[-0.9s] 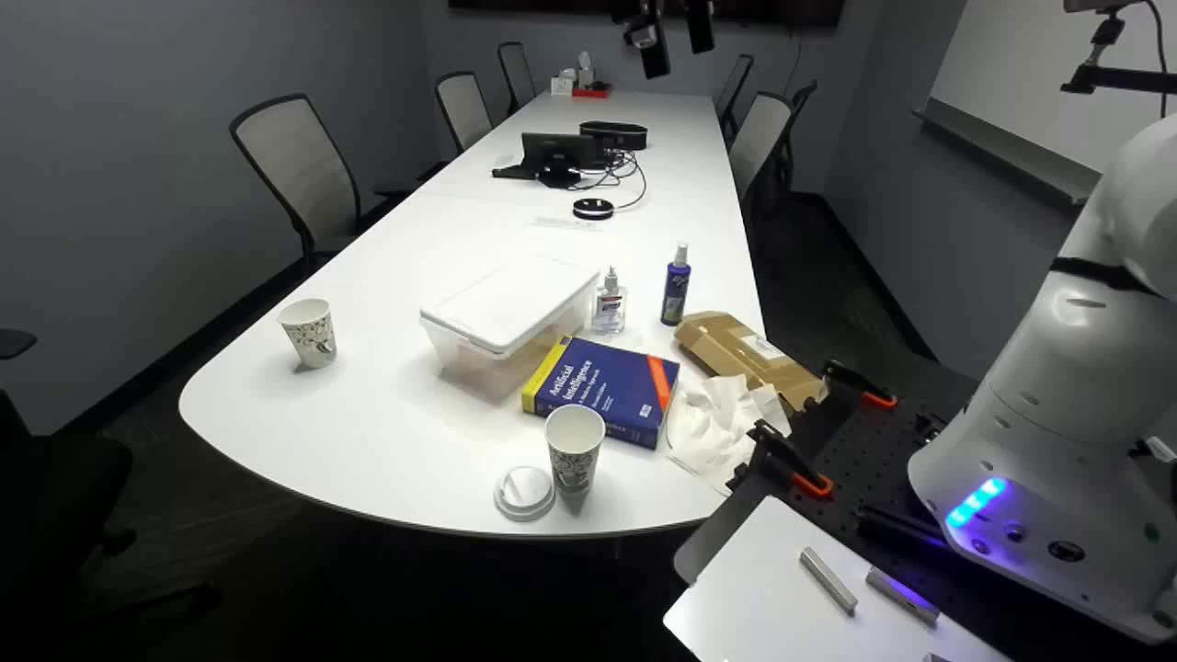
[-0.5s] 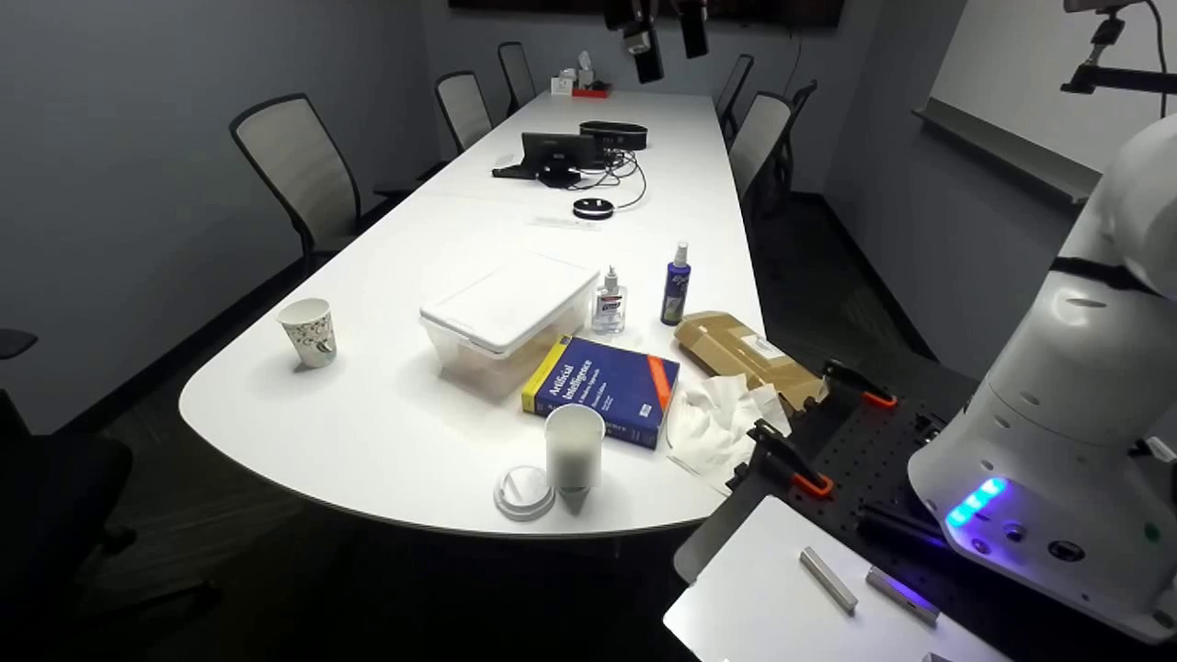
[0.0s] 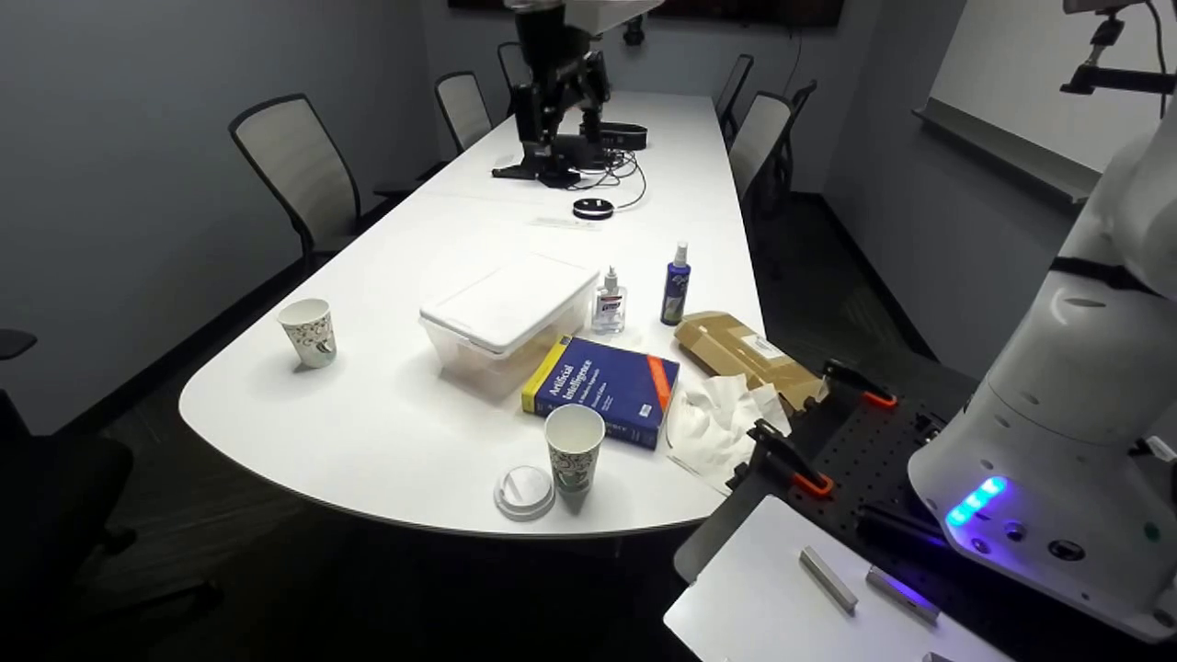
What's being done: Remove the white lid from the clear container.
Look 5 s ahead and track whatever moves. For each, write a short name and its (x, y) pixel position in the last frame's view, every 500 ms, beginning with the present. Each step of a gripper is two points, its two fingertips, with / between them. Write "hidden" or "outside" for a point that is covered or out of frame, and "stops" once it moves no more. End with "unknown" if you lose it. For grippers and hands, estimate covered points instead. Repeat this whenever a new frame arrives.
white plastic container lid: (513, 298) (513, 298) (513, 298) (514, 297) (516, 295) (519, 292) (531, 282) (544, 270) (557, 262) (564, 259) (572, 256)
gripper: (592, 144)/(555, 171) (519, 240)/(487, 272) (495, 291)/(464, 326) (497, 302)/(467, 337) (502, 304)/(471, 338) (509, 304)/(479, 337) (522, 293)/(492, 326) (537, 278)/(508, 309) (557, 272)/(528, 302) (566, 269)/(538, 298) (550, 272)/(520, 301)

